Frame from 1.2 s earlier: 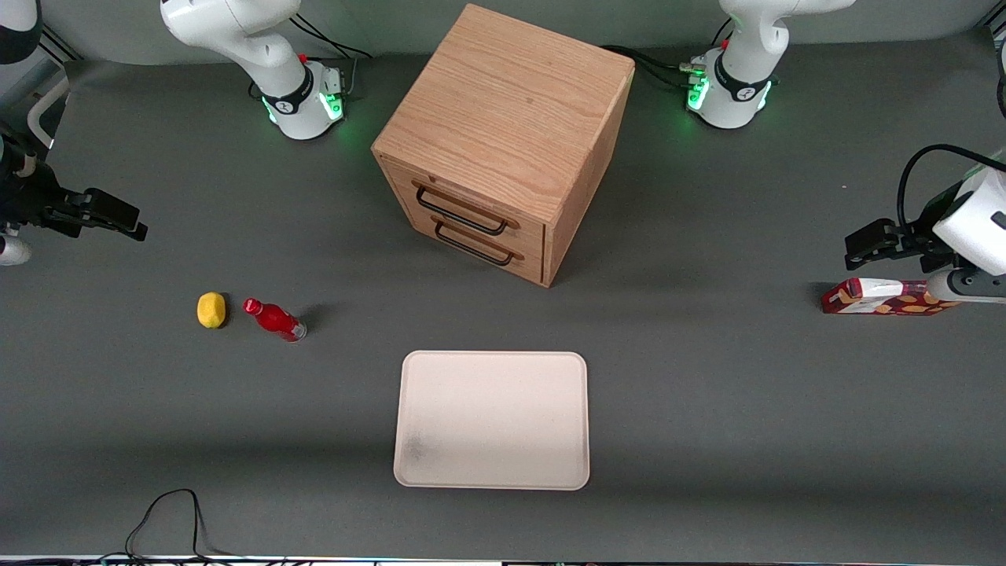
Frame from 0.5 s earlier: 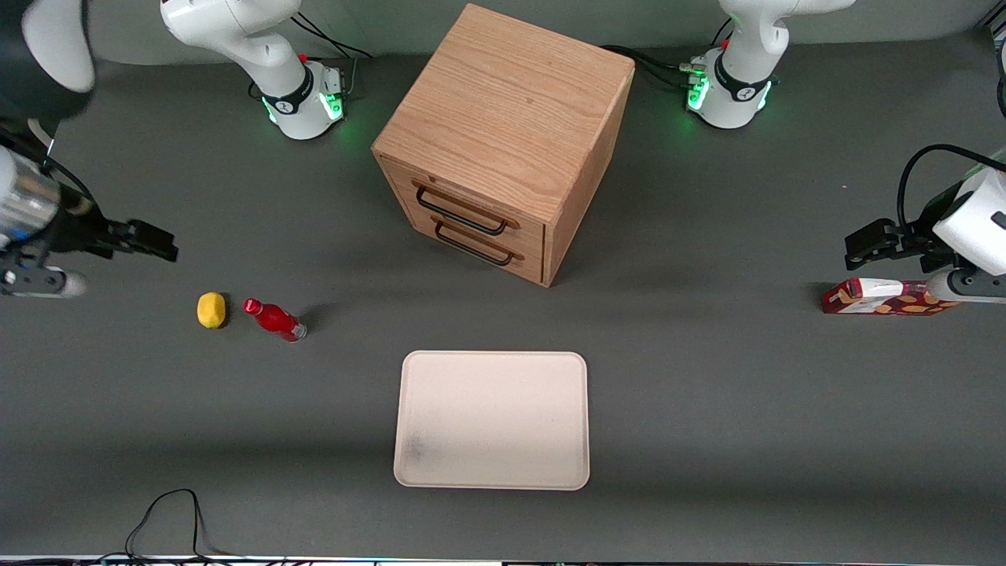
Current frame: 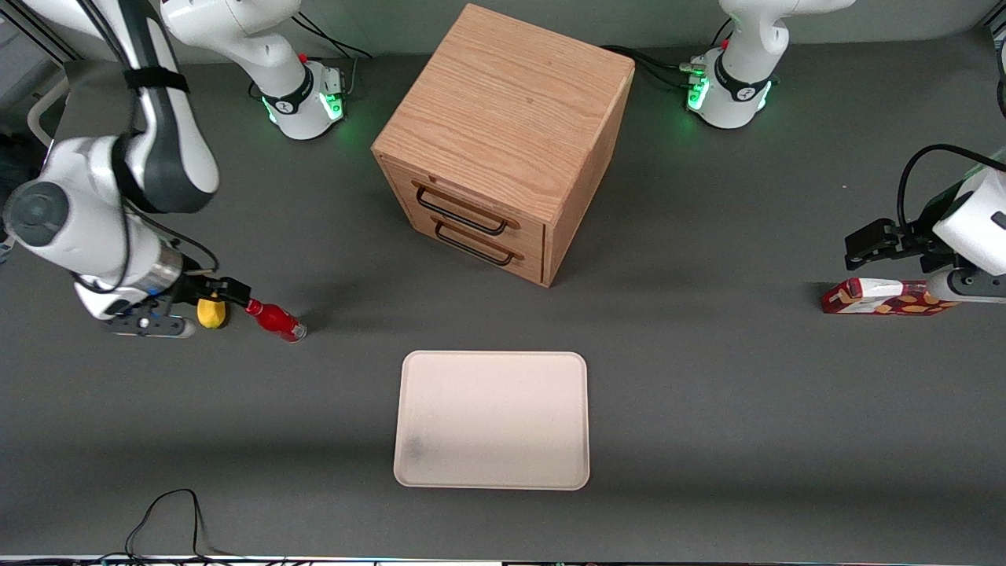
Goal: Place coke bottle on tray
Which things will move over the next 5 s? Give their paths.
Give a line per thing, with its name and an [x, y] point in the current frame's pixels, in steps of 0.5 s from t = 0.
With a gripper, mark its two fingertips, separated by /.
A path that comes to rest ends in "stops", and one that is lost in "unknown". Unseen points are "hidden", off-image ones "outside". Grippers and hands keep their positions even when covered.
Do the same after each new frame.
red coke bottle: [277, 321] [277, 321] [278, 322] [277, 326] [262, 333] [288, 348] [335, 386] [382, 424] [423, 457] stops
gripper: [199, 301]/[246, 303] [248, 311]/[291, 312] [259, 312]/[283, 312] [256, 318]/[273, 318] [203, 303]/[225, 301] [269, 341]/[292, 336] [367, 412]/[387, 406] [398, 438]/[415, 432] [385, 441]/[425, 429] [379, 444]/[427, 429] [267, 375]/[323, 365]

